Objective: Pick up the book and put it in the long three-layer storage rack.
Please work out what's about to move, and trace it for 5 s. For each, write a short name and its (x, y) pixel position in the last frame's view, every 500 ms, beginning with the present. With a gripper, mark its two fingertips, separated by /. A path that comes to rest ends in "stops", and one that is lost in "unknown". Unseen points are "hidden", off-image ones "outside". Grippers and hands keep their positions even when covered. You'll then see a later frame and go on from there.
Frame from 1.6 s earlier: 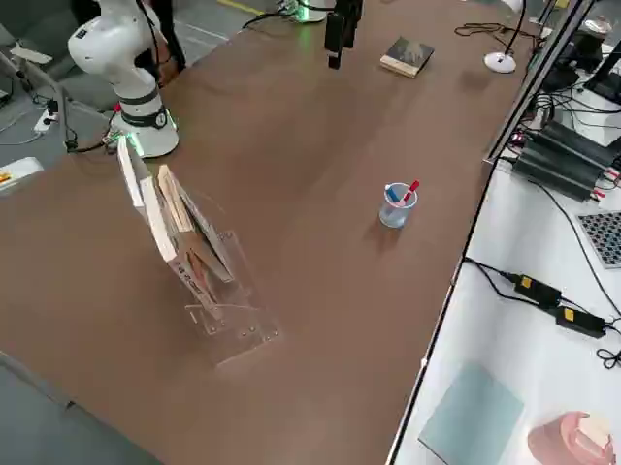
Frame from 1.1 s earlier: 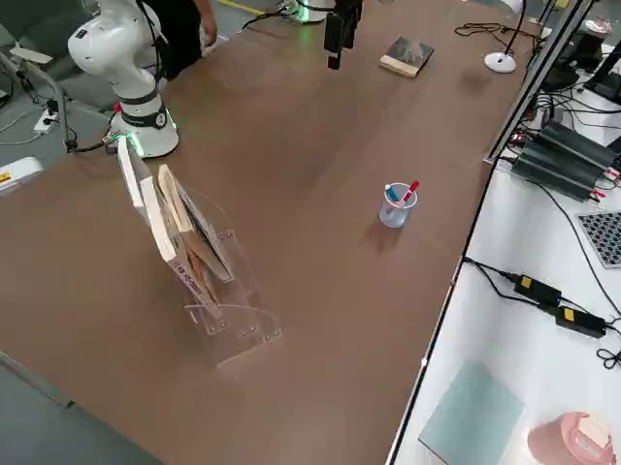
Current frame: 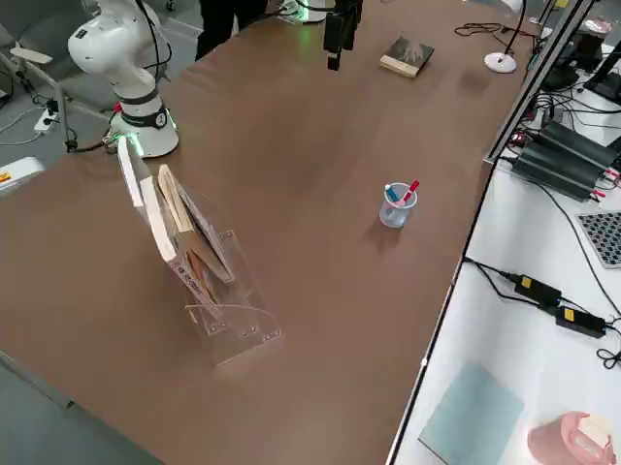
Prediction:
robot's left gripper: outside outside (443, 2)/(446, 9) (438, 20)/(440, 28) (437, 26)/(440, 35) (435, 31)/(438, 41) (431, 33)/(435, 45) (429, 36)/(432, 48) (428, 37)/(431, 49) (426, 39)/(428, 52) (424, 41)/(426, 54)

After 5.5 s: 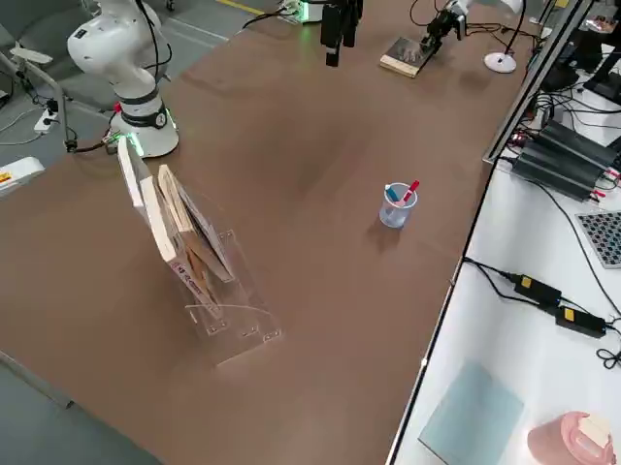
dark-covered paperback book: (408, 57) (405, 58) (405, 58) (405, 57) (405, 56) (409, 50) (414, 40) (418, 30) (420, 20) (413, 16) (405, 12)
robot's left gripper: (424, 42)/(425, 55) (422, 46)/(424, 54) (422, 49)/(422, 53) (421, 49)/(421, 49) (423, 47)/(423, 47) (430, 40)/(430, 40) (438, 26)/(438, 27) (444, 14)/(444, 14) (445, 6)/(445, 6) (439, 2)/(439, 3) (428, 1)/(428, 2)

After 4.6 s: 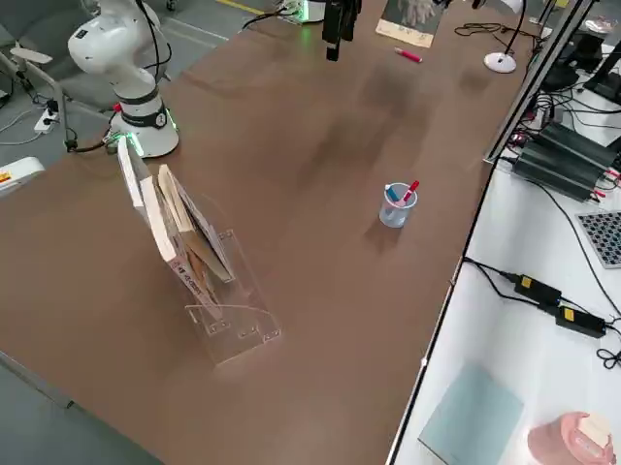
dark-covered paperback book: (411, 15) (404, 11) (396, 7) (389, 7) (384, 12) (379, 17) (376, 20) stops
robot's left gripper: (437, 2)/(436, 3) (426, 1)/(426, 1) outside outside/(413, 0) (407, 5)/(407, 5) (407, 8)/(407, 9) (405, 9)/(405, 9) stops
robot's right gripper: (333, 58)/(347, 40) (332, 59)/(346, 40) (331, 59)/(346, 40) (334, 58)/(348, 37) (333, 61)/(351, 33) (324, 65)/(347, 31) (331, 74)/(356, 40) (340, 83)/(365, 52) (344, 81)/(367, 53) stops

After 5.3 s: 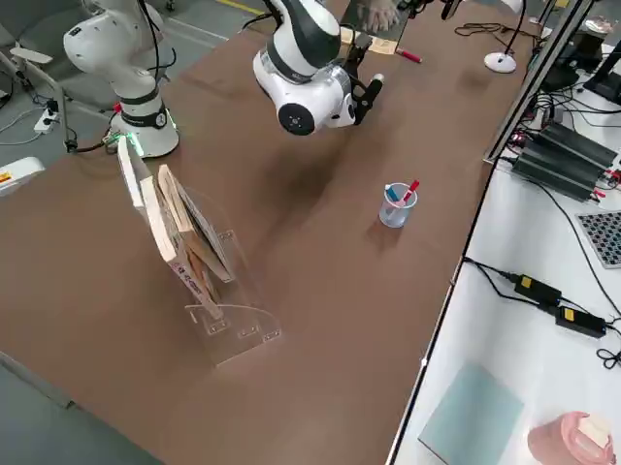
dark-covered paperback book: (374, 23) (374, 23) (374, 23) (374, 23) (373, 25) (373, 26) (373, 28) (373, 31) (363, 51) (349, 74) (335, 99)
robot's left gripper: (402, 11)/(402, 11) (402, 11)/(402, 11) (403, 11)/(403, 11) (403, 11)/(403, 12) (402, 12)/(402, 12) (401, 14)/(401, 14) (401, 15)/(401, 16) (403, 13)/(401, 18) outside/(404, 22) outside/(418, 22) (436, 4)/(440, 21)
robot's right gripper: (352, 74)/(367, 43) (354, 67)/(369, 36) (353, 65)/(368, 34) (353, 64)/(365, 34) (355, 59)/(366, 30) (357, 51)/(365, 32) (358, 45)/(361, 40) (359, 45)/(361, 41) (359, 56)/(362, 51) (347, 78)/(350, 72) (326, 104)/(330, 99)

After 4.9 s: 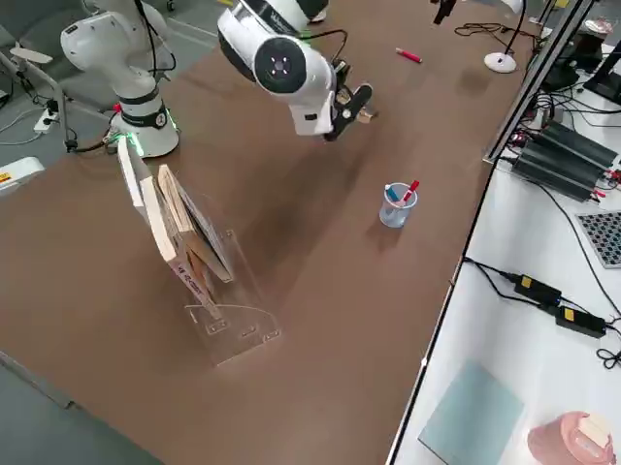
dark-covered paperback book: (339, 93) (319, 121) (298, 152) (275, 185) (254, 205) (241, 218) (234, 228) (229, 235) (228, 238) (227, 240) (227, 243)
robot's left gripper: (435, 2)/(437, 22) (445, 2)/(453, 12) outside outside outside outside outside outside outside outside outside
robot's right gripper: (331, 97)/(335, 92) (307, 123)/(313, 119) (292, 137)/(298, 133) (271, 171)/(278, 168) (253, 195)/(260, 194) (237, 200)/(245, 199) (233, 211)/(241, 210) (231, 223)/(238, 222) (230, 223)/(238, 222) (227, 226)/(235, 225) (230, 230)/(237, 229)

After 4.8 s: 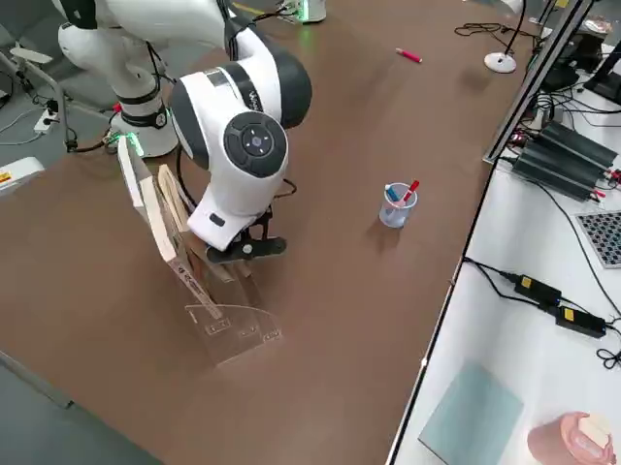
dark-covered paperback book: (226, 241) (229, 247) (231, 252) (233, 257) (234, 261) (236, 266) (238, 268) (242, 268) (244, 268) (242, 265) (240, 263)
robot's right gripper: (229, 227)/(236, 226) (231, 233)/(239, 232) (235, 240)/(242, 239) (237, 246)/(244, 245) (236, 250)/(243, 249) (237, 256)/(245, 254) (238, 258)/(246, 257) (246, 257)/(253, 255) (246, 260)/(253, 258) (244, 263)/(251, 261) (244, 265)/(256, 263)

